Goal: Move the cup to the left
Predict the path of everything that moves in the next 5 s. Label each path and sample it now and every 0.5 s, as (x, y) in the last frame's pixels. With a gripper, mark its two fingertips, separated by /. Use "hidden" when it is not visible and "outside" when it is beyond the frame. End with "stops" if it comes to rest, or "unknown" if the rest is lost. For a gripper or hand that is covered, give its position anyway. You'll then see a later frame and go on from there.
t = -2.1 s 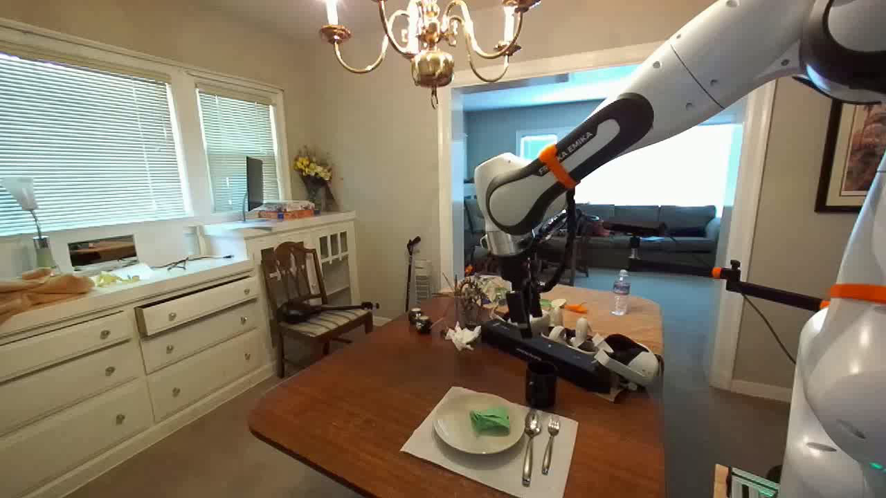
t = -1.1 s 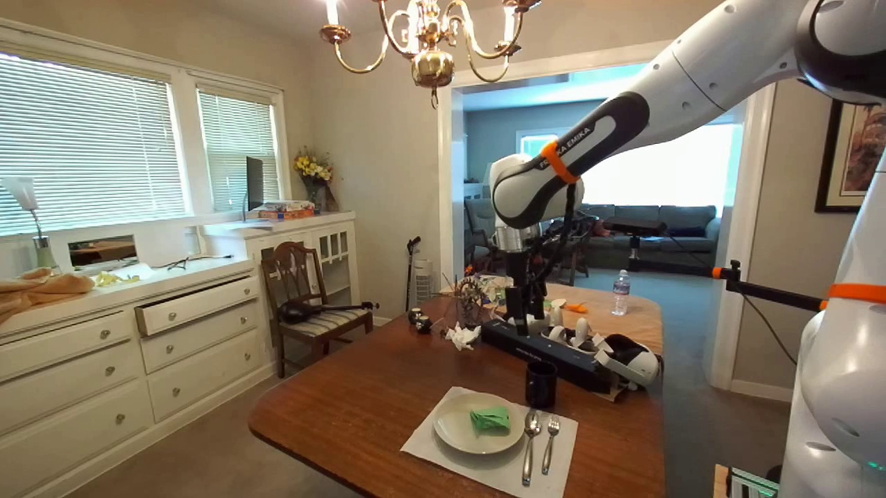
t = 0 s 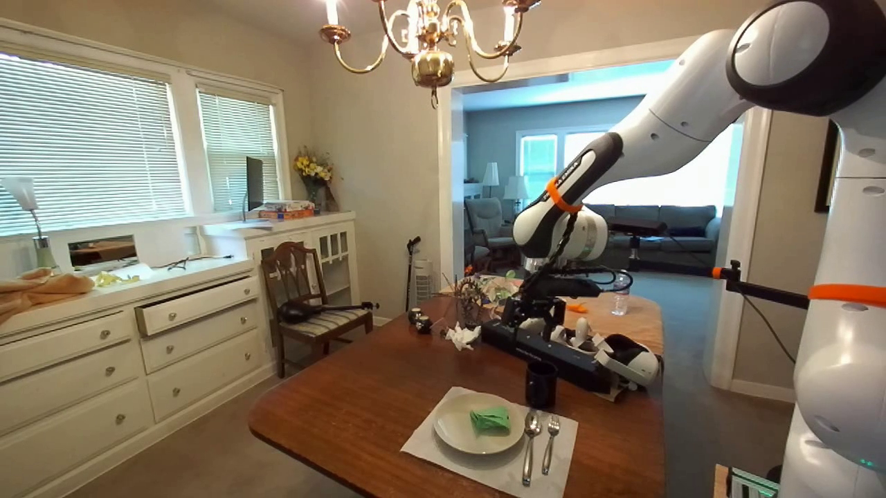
black mug: (540, 386) (540, 386) (540, 386) (540, 386) (540, 386) (540, 386) (540, 386) (540, 386) (531, 377) (520, 366) (509, 356)
gripper: (545, 341)/(514, 342) (549, 343)/(517, 343) (556, 357)/(520, 351) (556, 365)/(520, 358) (542, 362)/(508, 352) (543, 375)/(510, 362) (548, 388)/(516, 376) (541, 388)/(516, 378) (536, 389)/(521, 383) (530, 387)/(524, 384) (513, 365)/(506, 363)

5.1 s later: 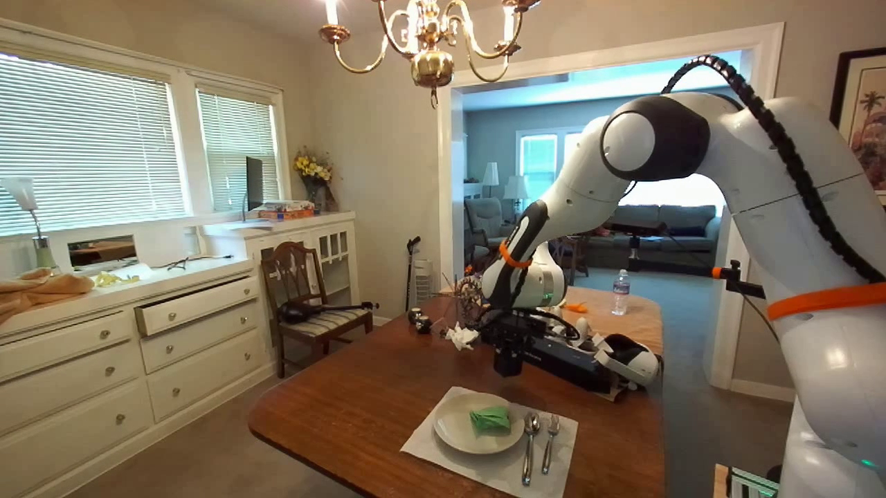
black mug: (508, 354) (469, 352) (440, 367) (423, 386) (406, 396) (389, 405) (380, 411) (376, 414) (371, 418) stops
gripper: (509, 363)/(503, 361) (475, 358)/(468, 357) (448, 376)/(441, 376) (438, 394)/(431, 395) (427, 404)/(420, 405) (404, 416)/(396, 417) (390, 420)/(383, 422) (388, 427)/(381, 429) (390, 424)/(378, 428) (400, 404)/(372, 415) (442, 362)/(410, 371)

